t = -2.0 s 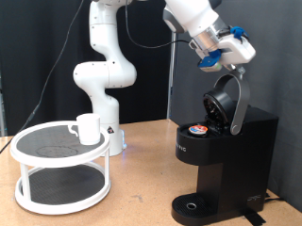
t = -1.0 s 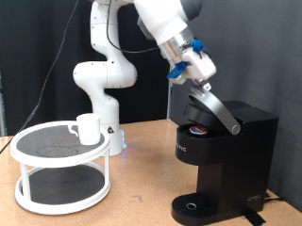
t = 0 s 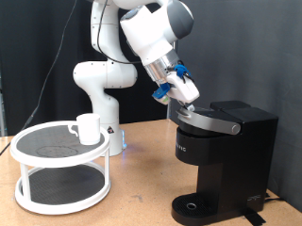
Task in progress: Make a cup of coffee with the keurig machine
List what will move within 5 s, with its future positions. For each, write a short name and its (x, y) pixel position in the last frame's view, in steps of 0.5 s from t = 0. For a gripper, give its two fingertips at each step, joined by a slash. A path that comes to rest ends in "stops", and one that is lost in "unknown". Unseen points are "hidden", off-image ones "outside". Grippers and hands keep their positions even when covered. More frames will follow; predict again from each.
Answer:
gripper: (190, 111)/(190, 111) (186, 118)/(186, 118) (185, 118)/(185, 118) (185, 118)/(185, 118) (186, 108)/(186, 108) (187, 91)/(187, 91) (173, 92)/(173, 92) (150, 94)/(150, 94) (139, 93)/(139, 93) (112, 89)/(112, 89) (97, 84)/(97, 84)

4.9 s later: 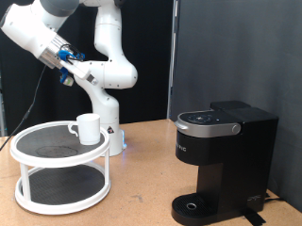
white mug: (87, 129) (87, 129) (87, 129) (87, 129) (87, 129) (87, 129) (87, 129) (87, 129) (87, 129) (88, 126) (91, 105)
gripper: (97, 84)/(97, 84) (89, 84)/(89, 84) (76, 87)/(76, 87) (72, 92)/(72, 92) (71, 104)/(71, 108) (70, 119)/(70, 125) (71, 125)/(71, 131) (71, 126)/(72, 131) (71, 129)/(71, 130) (70, 128)/(70, 129) (74, 105)/(74, 105)

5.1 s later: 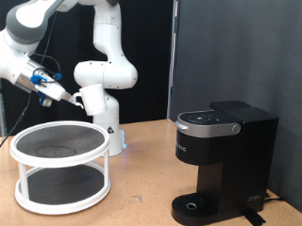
white mug: (92, 100) (102, 97) (123, 109) (140, 120) (141, 129) (145, 145) (151, 156) (159, 163) (160, 166) (162, 169) (169, 171)
gripper: (75, 101)/(75, 101) (82, 98)/(82, 98) (105, 109)/(105, 109) (123, 119)/(123, 119) (122, 125)/(122, 125) (126, 141)/(126, 141) (132, 152)/(132, 152) (140, 159)/(140, 159) (142, 162)/(142, 162) (143, 165)/(143, 165) (151, 167)/(151, 167)

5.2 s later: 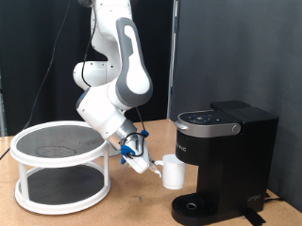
white mug: (172, 171) (179, 173) (184, 175) (187, 179) (189, 185) (190, 189) (189, 192) stops
gripper: (154, 167)/(154, 167) (161, 169)/(161, 169) (166, 170)/(166, 170) (169, 174)/(169, 174) (171, 181)/(171, 181) (172, 186)/(172, 186) (172, 188)/(172, 189) (171, 181)/(174, 190) (162, 166)/(166, 177) (157, 157)/(161, 167) (154, 146)/(158, 155)

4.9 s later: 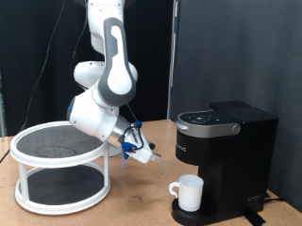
gripper: (155, 149)/(160, 158) (154, 133)/(158, 141) (154, 118)/(158, 124) (160, 105)/(165, 108) (165, 83)/(172, 84) (169, 75)/(174, 74) (175, 71)/(184, 69) (177, 76)/(191, 74) (181, 77)/(197, 79) (187, 78)/(205, 81) (186, 82)/(204, 89)

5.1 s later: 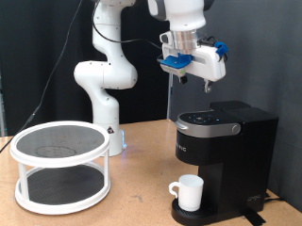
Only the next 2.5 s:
gripper: (186, 84)/(204, 91) (187, 90)/(199, 96) (191, 100)/(193, 101) (197, 110)/(197, 110) (197, 116)/(197, 116) (198, 116)/(198, 116)

